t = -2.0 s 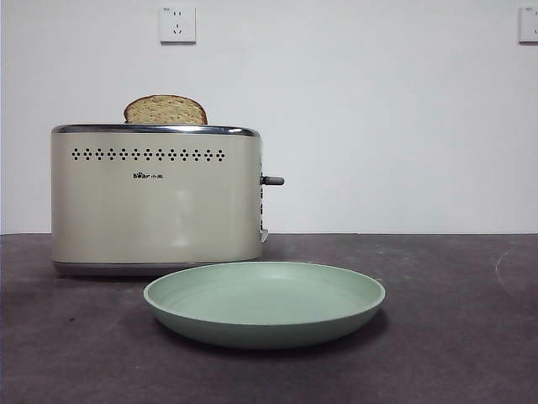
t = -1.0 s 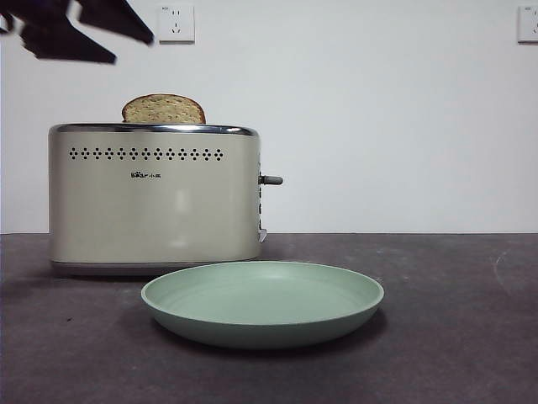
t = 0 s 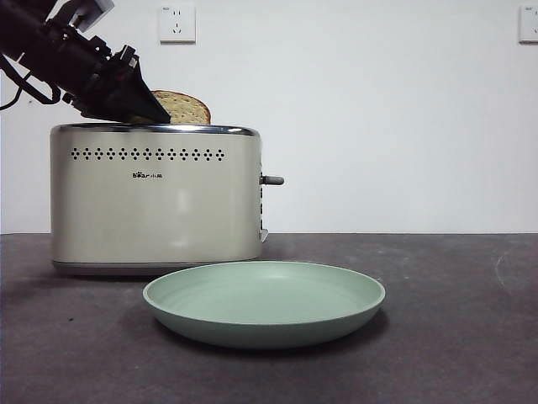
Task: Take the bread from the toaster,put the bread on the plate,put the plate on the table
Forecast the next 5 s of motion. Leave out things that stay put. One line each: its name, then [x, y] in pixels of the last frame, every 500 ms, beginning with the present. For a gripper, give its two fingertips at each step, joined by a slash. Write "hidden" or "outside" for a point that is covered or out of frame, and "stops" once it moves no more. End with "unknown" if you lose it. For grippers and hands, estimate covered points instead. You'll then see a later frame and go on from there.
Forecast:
slice of bread: [167, 139] [165, 100] [156, 19] hidden hidden hidden hidden [252, 44] [265, 93] [266, 118] [282, 118]
light green plate: [265, 304] [265, 304] [265, 304] [265, 304] [265, 304] [265, 304] [259, 290] [264, 128] [282, 118] [292, 130] [298, 129]
left gripper: [170, 120]/[163, 120] [163, 81]/[156, 80] outside outside outside outside outside outside [298, 77]/[273, 101] [302, 41]/[249, 104] [299, 4]/[240, 25]
right gripper: outside outside outside [402, 100]/[467, 169] [352, 197]/[424, 248] [339, 270]/[388, 298] [349, 269]/[366, 279] [369, 131]/[379, 137] [387, 114]/[396, 119] [396, 122]/[406, 125] [401, 123]/[411, 127]

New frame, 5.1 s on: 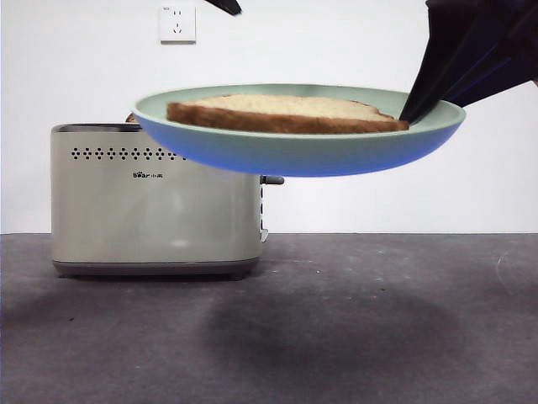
slice of bread: [284, 118] [370, 159] [370, 269] [365, 273] stops
light green plate: [298, 129] [387, 162] [385, 271] [380, 278] stops
right gripper: [402, 123]/[412, 127] [468, 155]/[476, 160] [460, 271]/[468, 277] [446, 225]/[491, 246] [478, 90]/[527, 127] [528, 10]/[536, 42] outside outside outside outside outside

